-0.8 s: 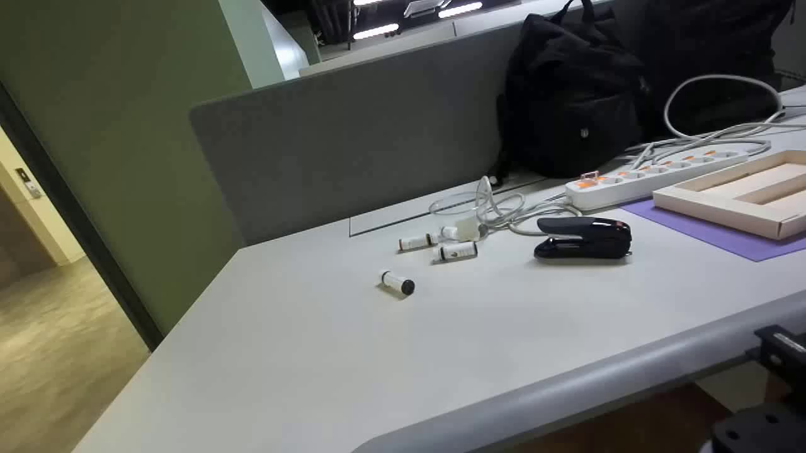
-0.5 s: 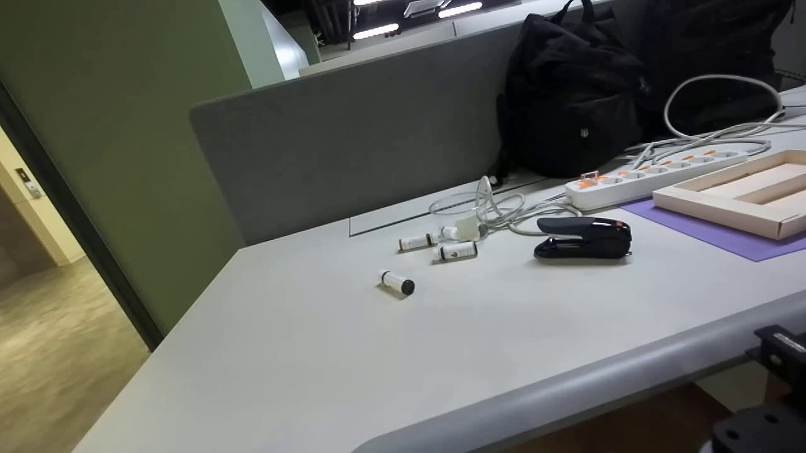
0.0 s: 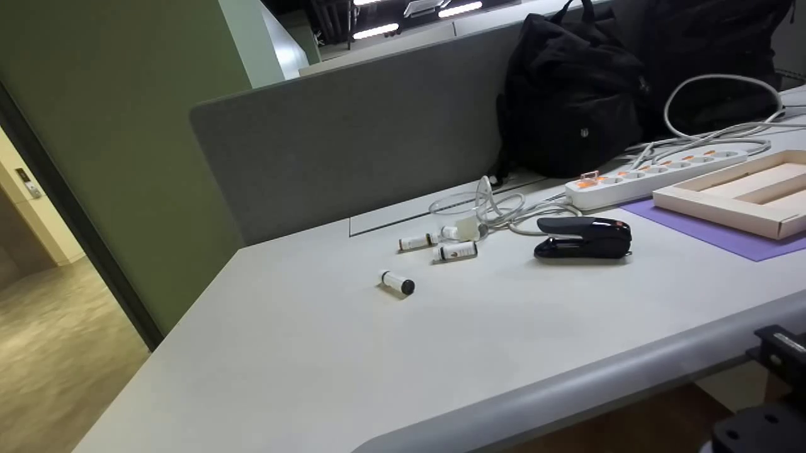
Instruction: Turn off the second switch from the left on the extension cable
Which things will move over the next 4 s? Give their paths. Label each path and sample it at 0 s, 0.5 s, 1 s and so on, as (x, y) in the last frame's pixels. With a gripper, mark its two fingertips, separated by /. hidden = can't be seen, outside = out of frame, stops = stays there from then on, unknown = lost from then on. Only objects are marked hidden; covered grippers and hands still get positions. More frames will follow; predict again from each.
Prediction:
black robot gripper: outside outside outside outside (596, 99)/(601, 99) (592, 138)/(597, 138) (594, 170)/(600, 170) (602, 176)/(607, 176) (602, 177)/(607, 177)

